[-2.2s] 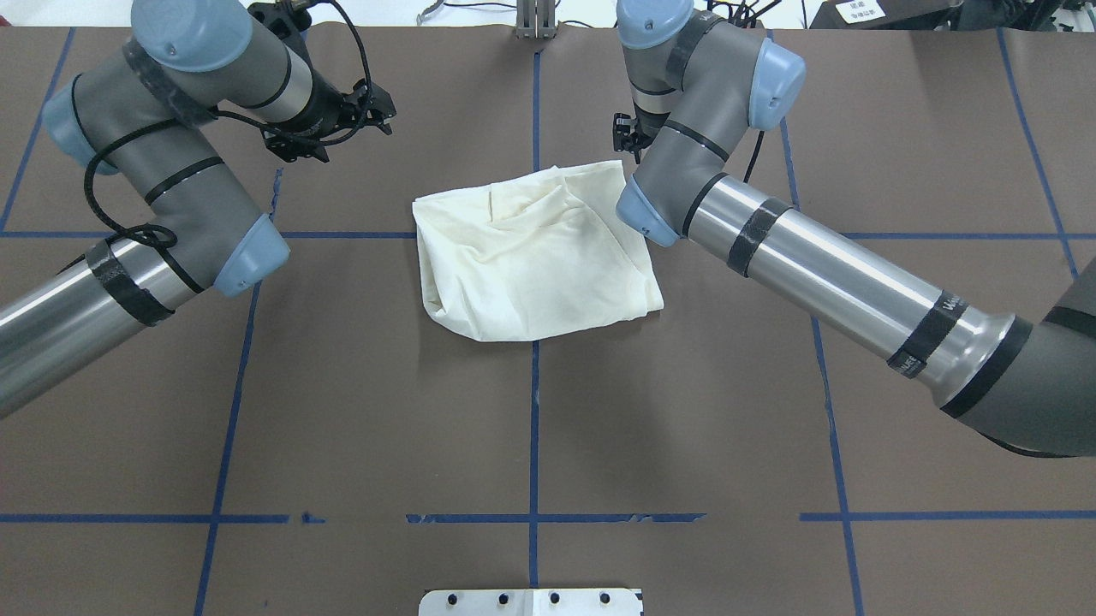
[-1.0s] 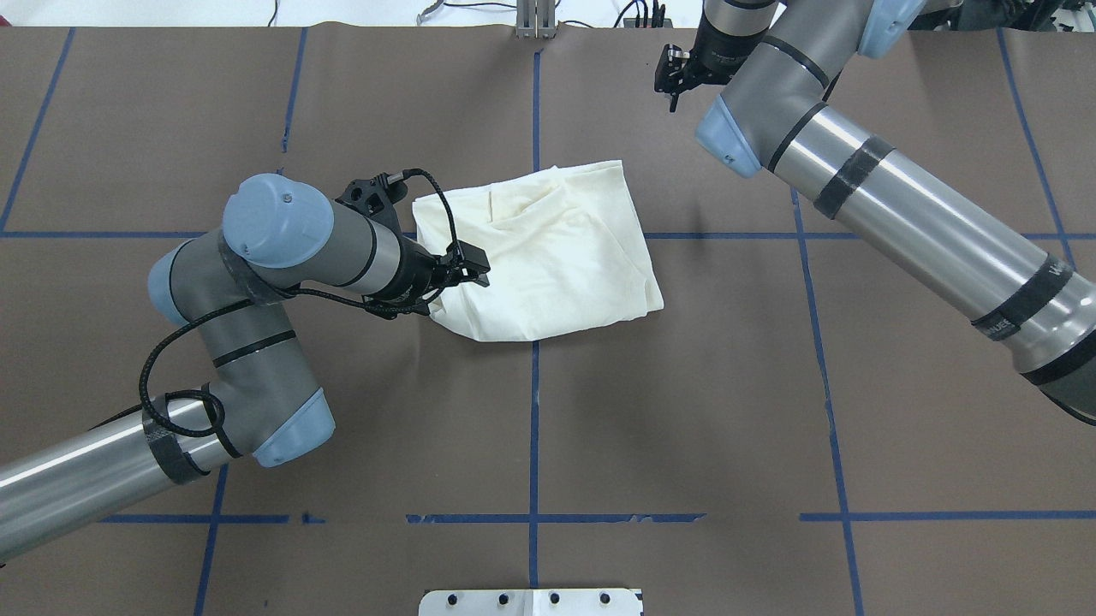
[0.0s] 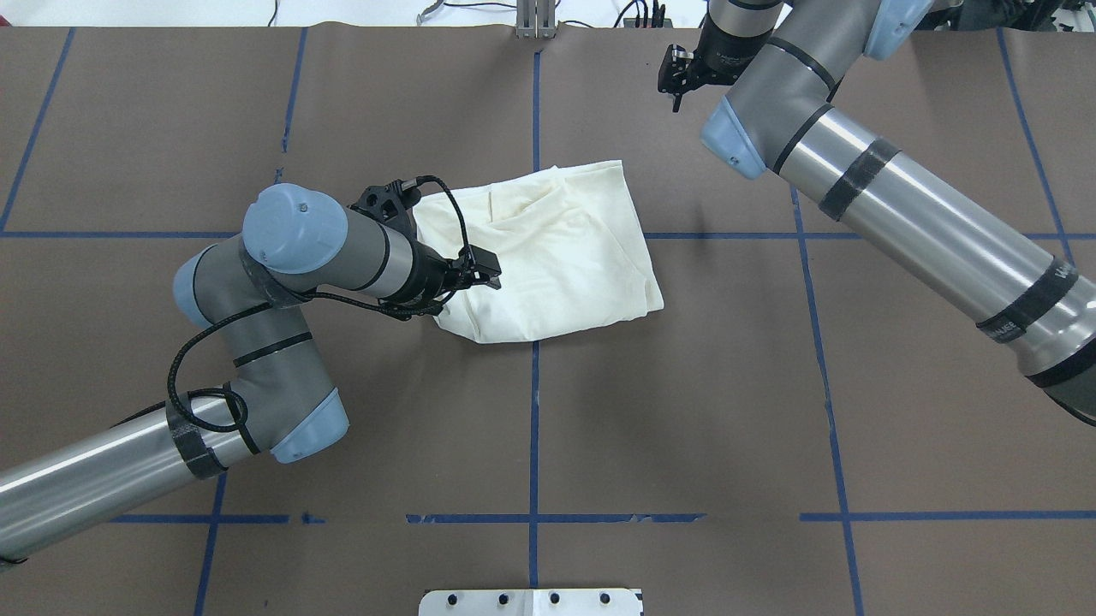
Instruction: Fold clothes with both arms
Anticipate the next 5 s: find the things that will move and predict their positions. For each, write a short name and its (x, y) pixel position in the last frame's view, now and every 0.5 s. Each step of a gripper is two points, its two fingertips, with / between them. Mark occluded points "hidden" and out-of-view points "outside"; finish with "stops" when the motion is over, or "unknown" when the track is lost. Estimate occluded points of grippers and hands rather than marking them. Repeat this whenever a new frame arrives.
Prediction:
folded white shirt: (538, 255) (538, 255) (538, 255) (538, 255) (538, 255) (535, 261) (530, 270) (526, 280) stops
robot's left gripper: (444, 307)/(496, 283) (444, 302)/(496, 277) (437, 289)/(488, 265) (453, 285)/(505, 261) (456, 292)/(507, 268) (449, 324)/(502, 301) (461, 372)/(516, 352) (466, 400)/(521, 382) (403, 413)/(459, 397) (280, 305)/(335, 299) (85, 179)/(149, 193)
robot's right gripper: (677, 109)/(740, 112) (678, 109)/(740, 112) (677, 112)/(740, 114) (679, 113)/(741, 116) (680, 113)/(742, 116) (679, 114)/(741, 117) (679, 113)/(741, 116) (679, 113)/(742, 116) (690, 115)/(753, 119) (744, 125)/(808, 130) (889, 149)/(954, 147)

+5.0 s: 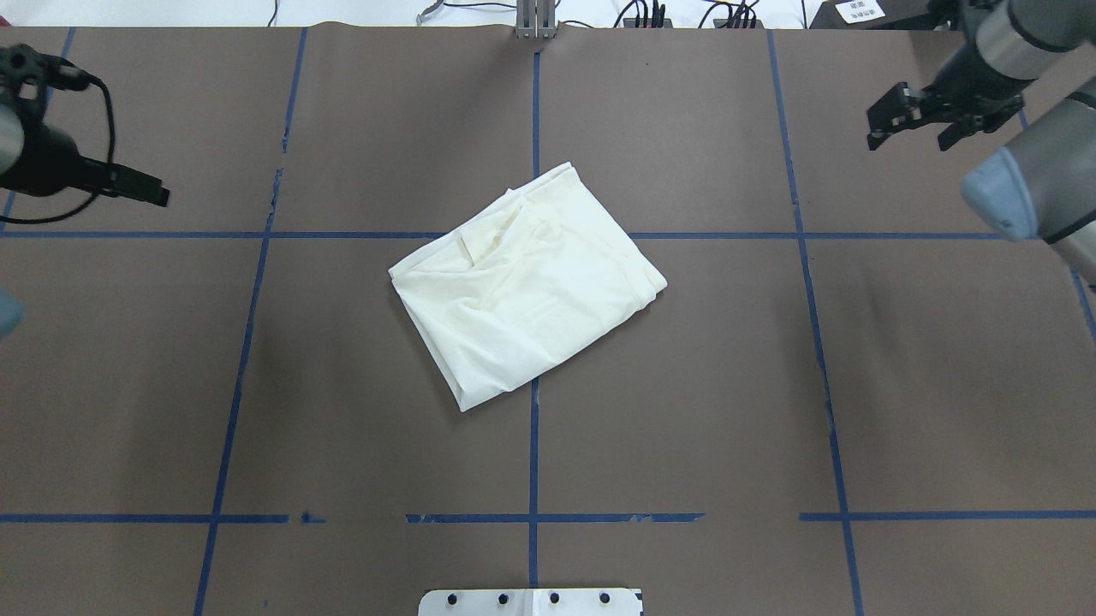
robot's left gripper: (96, 185)/(159, 197) outside outside outside outside outside outside outside outside stops
robot's right gripper: (880, 147)/(945, 146) (1069, 194)/outside outside outside outside outside outside stops

